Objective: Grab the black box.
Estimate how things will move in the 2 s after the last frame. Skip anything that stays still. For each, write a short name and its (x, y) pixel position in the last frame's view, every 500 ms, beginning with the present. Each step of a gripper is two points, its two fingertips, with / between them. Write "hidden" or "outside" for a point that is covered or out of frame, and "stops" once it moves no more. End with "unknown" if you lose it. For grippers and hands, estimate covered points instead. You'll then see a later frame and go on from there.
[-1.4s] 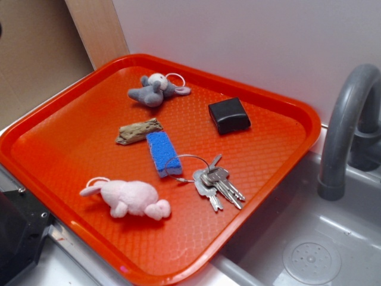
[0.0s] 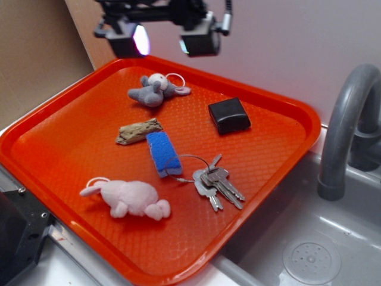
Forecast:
black box: (229, 116) (229, 116) (230, 116) (213, 105) (185, 86)
robot's right gripper: (143, 54)/(197, 50) (182, 74)/(233, 66) (206, 109)/(251, 101) (222, 130)/(266, 122) (178, 88)/(218, 98)

